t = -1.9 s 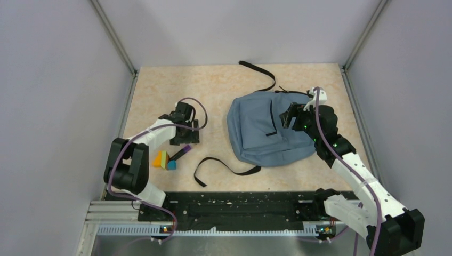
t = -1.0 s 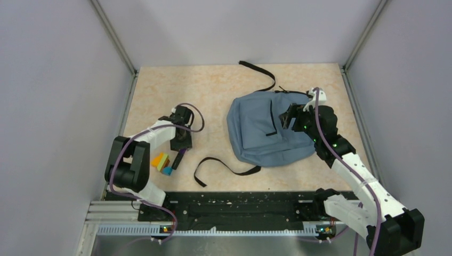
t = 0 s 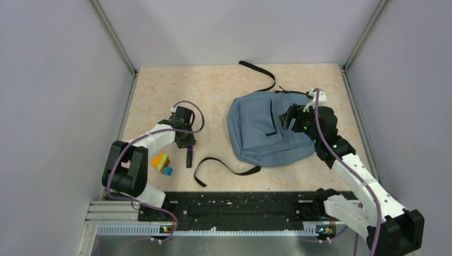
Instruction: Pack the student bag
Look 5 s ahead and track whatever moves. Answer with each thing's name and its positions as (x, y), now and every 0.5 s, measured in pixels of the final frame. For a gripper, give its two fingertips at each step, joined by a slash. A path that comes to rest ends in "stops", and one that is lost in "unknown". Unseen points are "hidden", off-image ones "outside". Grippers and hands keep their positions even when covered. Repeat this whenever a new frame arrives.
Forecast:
black and purple marker: (189, 156) (194, 156) (195, 156) hidden (240, 141) (248, 141) (254, 137) (290, 108) (284, 112) (280, 115) hidden
robot's left gripper: (188, 147)/(193, 145) (191, 149)/(204, 146) (192, 154)/(200, 153) (205, 143)/(210, 144) (236, 142)/(240, 146) (242, 144)/(246, 148) (240, 137)/(250, 151) (236, 130)/(252, 139) (235, 131)/(249, 138) (236, 131)/(250, 137) (238, 135)/(252, 141)
robot's right gripper: (280, 116)/(295, 115) (280, 116)/(295, 116) (280, 116)/(295, 116) (271, 120)/(285, 118) (253, 133)/(261, 129) (243, 143)/(247, 140) (248, 136)/(249, 136) (294, 104)/(295, 104) (287, 109)/(289, 109) (275, 115)/(276, 115) (264, 116)/(264, 117)

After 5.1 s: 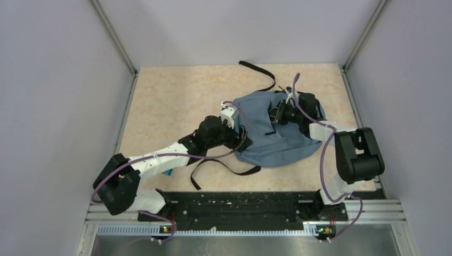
robot's left gripper: (239, 135)/(252, 142) (244, 139)/(256, 147) (254, 136)/(265, 143) (265, 132)/(274, 137) (268, 133)/(273, 136) (271, 135)/(271, 135) (273, 127)/(273, 127) (269, 108)/(269, 108) (266, 95)/(266, 95) stops
robot's right gripper: (261, 118)/(262, 118) (261, 118)/(267, 119) (277, 113)/(289, 114) (279, 128)/(291, 128) (275, 135)/(287, 135) (273, 139)/(285, 138) (278, 137)/(278, 137) (275, 136)/(275, 136) stops

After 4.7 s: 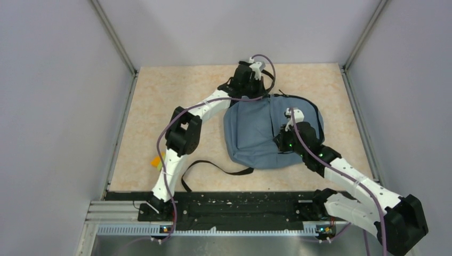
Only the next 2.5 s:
robot's left gripper: (266, 95)/(266, 95) (264, 93)/(266, 94) (238, 82)/(253, 85) (203, 95)/(221, 94) (155, 115)/(177, 108) (140, 127)/(164, 120)
robot's right gripper: (274, 139)/(274, 139) (274, 140)/(275, 140) (264, 141)/(280, 138) (278, 118)/(298, 120) (304, 104)/(325, 108) (316, 110)/(338, 114)

